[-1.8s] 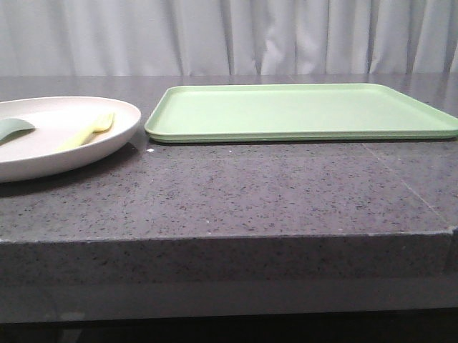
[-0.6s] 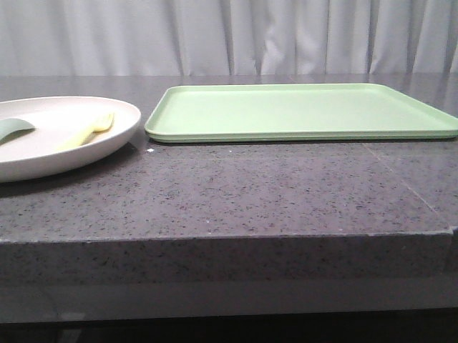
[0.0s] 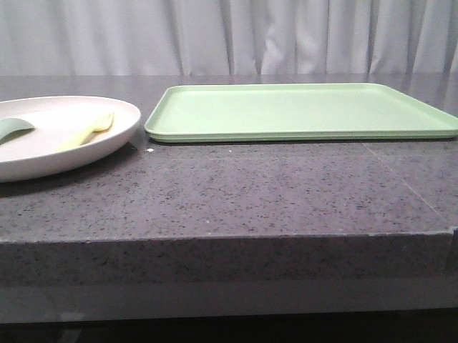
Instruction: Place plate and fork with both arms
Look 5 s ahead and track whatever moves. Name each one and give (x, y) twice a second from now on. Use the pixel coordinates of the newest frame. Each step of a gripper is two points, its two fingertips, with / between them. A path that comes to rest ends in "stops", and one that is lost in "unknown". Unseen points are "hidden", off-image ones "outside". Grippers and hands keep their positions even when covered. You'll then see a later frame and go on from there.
pale pink plate: (49, 138) (49, 138) (49, 138) (49, 138) (49, 138) (49, 138) (49, 138) (49, 138) (48, 137) (62, 103) (80, 61)
yellow fork: (86, 133) (86, 133) (86, 133) (86, 133) (86, 133) (86, 133) (86, 133) (86, 133) (85, 133) (105, 99) (129, 58)
grey-green spoon: (4, 132) (4, 132) (4, 132) (4, 132) (4, 132) (4, 132) (4, 132) (4, 132) (4, 132) (20, 99) (40, 59)

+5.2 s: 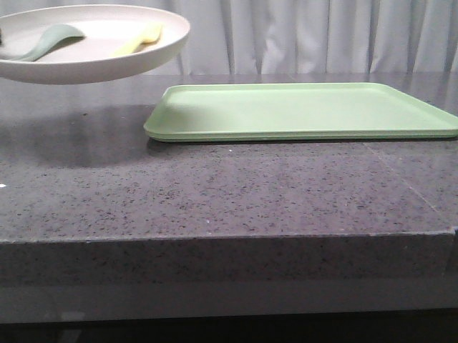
pale pink plate: (87, 44) (249, 51) (286, 74) (298, 94) (295, 91) (293, 95) (293, 102) stops
yellow fork: (138, 41) (295, 49) (321, 76) (331, 96) (328, 94) (326, 98) (326, 103) stops
grey-green spoon: (47, 44) (211, 53) (250, 77) (262, 97) (259, 93) (258, 97) (258, 102) stops
robot's left gripper: outside (172, 62)/(174, 61) (210, 85)/(212, 84) (223, 106)/(225, 105) (222, 102)/(224, 100) (221, 105)/(223, 104) (213, 108)/(232, 98) (177, 6)/(186, 4) outside outside outside

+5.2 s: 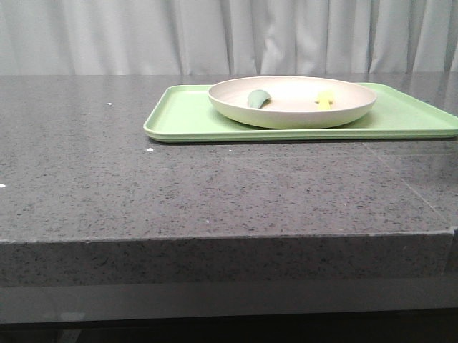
yellow fork: (326, 104) (326, 104) (326, 104) (323, 102) (317, 96) (332, 57) (355, 53) (379, 82) (396, 108) (394, 111) (394, 111)
robot's right gripper: outside (353, 73)/(398, 81) (332, 107)/(370, 112) (332, 121)/(357, 124) (340, 123)/(348, 124) (340, 86)/(347, 87) (437, 58)/(446, 58) (425, 121)/(434, 122) (419, 124)/(441, 125) (437, 67)/outside outside

